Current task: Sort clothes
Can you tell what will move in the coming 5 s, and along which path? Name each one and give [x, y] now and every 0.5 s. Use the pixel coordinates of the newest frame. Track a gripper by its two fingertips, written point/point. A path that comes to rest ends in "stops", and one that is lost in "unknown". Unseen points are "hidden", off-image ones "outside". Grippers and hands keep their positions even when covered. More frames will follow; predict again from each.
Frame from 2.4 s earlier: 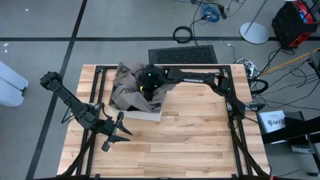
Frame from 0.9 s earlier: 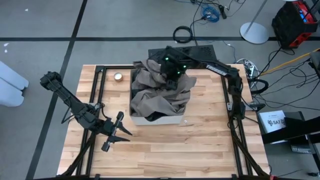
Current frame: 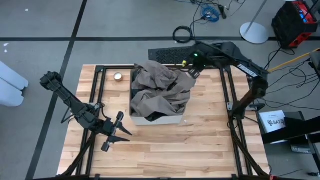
gray garment: [162, 90] [161, 90] [161, 90] [161, 90] [161, 90] [161, 90] [161, 90] [157, 91] stops
robot's right gripper: [193, 65]/[196, 61] [196, 82]/[196, 82] [186, 78]/[186, 78] [192, 87]/[192, 85] [195, 90]/[195, 80] [189, 89]/[190, 80] [189, 84]/[189, 83] [174, 78]/[174, 78] [153, 100]/[153, 100] [159, 104]/[159, 104] [156, 103]/[156, 102]

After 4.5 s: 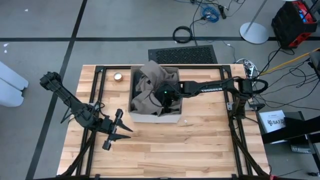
robot's left gripper: [133, 132]/[131, 138] [133, 132]/[131, 138] [136, 126]/[135, 132] [149, 104]/[151, 109] [152, 89]/[155, 94] [156, 94]/[158, 98] [155, 92]/[158, 95] [156, 92]/[158, 96] [147, 88]/[150, 92] [140, 92]/[143, 96] [138, 91]/[140, 95]
robot's right gripper: [159, 104]/[159, 104] [156, 103]/[156, 102] [150, 92]/[150, 86] [153, 92]/[153, 85] [154, 101]/[153, 94] [160, 92]/[159, 85] [149, 61]/[151, 57] [143, 75]/[142, 73] [154, 87]/[153, 85] [154, 97]/[154, 95] [159, 99]/[159, 97]

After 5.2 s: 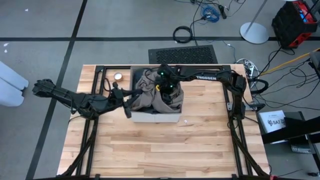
gray garment: [158, 93] [158, 92] [158, 92] [158, 92] [157, 92] [161, 86] [167, 83] [170, 82] stops
light gray fabric bin: [155, 95] [155, 95] [155, 95] [155, 95] [155, 95] [159, 90] [165, 86] [168, 86] stops
dark garment: [151, 96] [150, 96] [150, 96] [150, 96] [150, 96] [155, 90] [160, 86] [163, 85] stops
robot's left gripper: [138, 91]/[140, 95] [138, 92]/[140, 97] [136, 91]/[138, 96] [129, 86]/[131, 91] [130, 88]/[132, 92] [130, 89]/[132, 94] [130, 89]/[132, 94] [130, 89]/[132, 94] [130, 89]/[132, 94] [124, 87]/[126, 92] [119, 88]/[121, 92]
robot's right gripper: [158, 98]/[158, 96] [155, 88]/[155, 85] [155, 82]/[155, 77] [156, 83]/[156, 79] [144, 94]/[144, 90] [150, 98]/[150, 94] [156, 93]/[156, 89] [159, 87]/[159, 83] [165, 82]/[164, 78] [194, 90]/[192, 85] [202, 94]/[202, 91]

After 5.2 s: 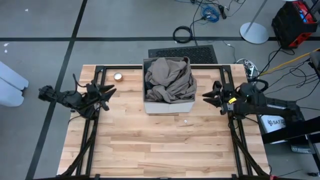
robot's left gripper: [116, 86]/[118, 89] [117, 90]/[119, 93] [121, 96]/[122, 100] [123, 116]/[121, 120] [124, 119]/[122, 124] stops
robot's right gripper: [203, 98]/[202, 95] [200, 99]/[200, 96] [198, 103]/[198, 100] stops

